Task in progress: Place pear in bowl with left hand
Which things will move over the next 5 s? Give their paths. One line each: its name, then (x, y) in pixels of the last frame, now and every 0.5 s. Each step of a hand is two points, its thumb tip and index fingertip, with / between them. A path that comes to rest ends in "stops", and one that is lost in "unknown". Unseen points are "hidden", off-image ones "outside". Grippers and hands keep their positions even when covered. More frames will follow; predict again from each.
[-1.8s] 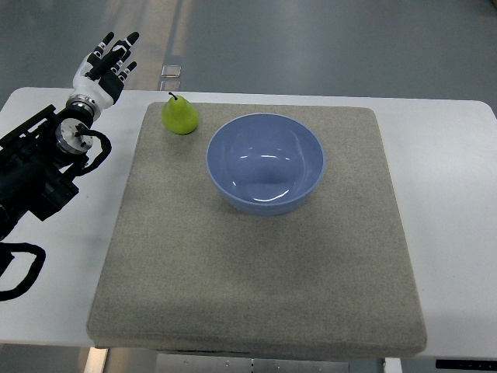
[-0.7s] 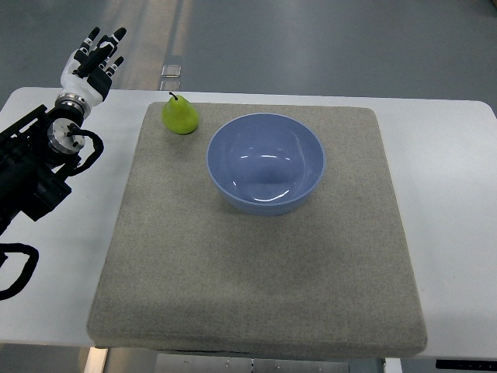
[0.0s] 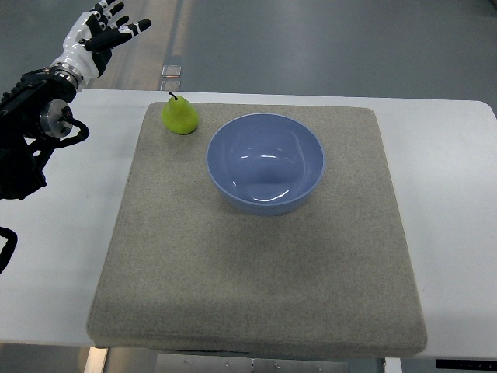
black and white robot hand: (151, 23)/(116, 0) (167, 63)/(158, 1) (145, 94)/(166, 40) (144, 119)/(178, 70) (163, 134)/(194, 84) (170, 138)/(199, 87) (171, 139)/(197, 87) (175, 142)/(198, 89) (180, 141)/(200, 95) (184, 138)/(198, 105) (186, 135)/(196, 108)

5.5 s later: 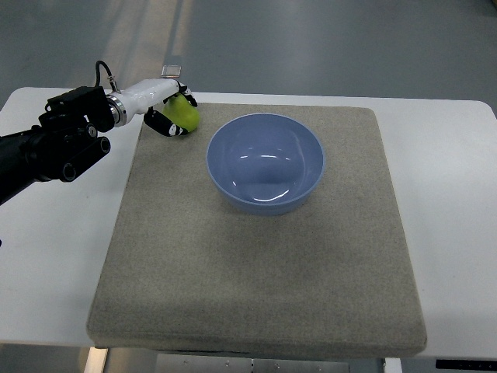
green pear: (182, 113) (200, 90) (216, 68) (230, 89) (244, 118) (257, 148) (254, 165) (250, 174) stops
black and white robot hand: (187, 133)/(196, 106) (205, 111)/(216, 82) (220, 91)/(235, 60) (231, 112)/(251, 83) (241, 141)/(266, 116) (251, 170)/(280, 149) (254, 181)/(298, 150) (255, 175)/(305, 135) (226, 112)/(265, 56) (200, 49)/(181, 0) (190, 39)/(157, 0)

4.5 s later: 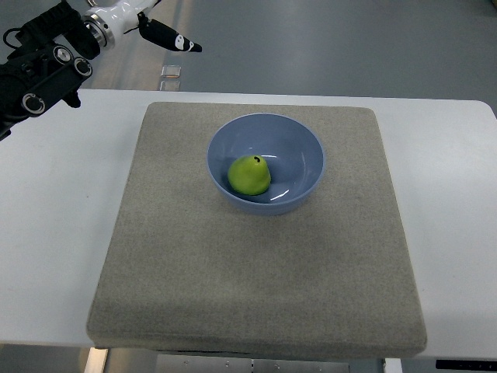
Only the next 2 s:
black and white robot hand: (201, 50)/(182, 0) (190, 40)/(159, 0) (186, 39)/(152, 10) (187, 46)/(159, 25) (185, 48)/(157, 29)

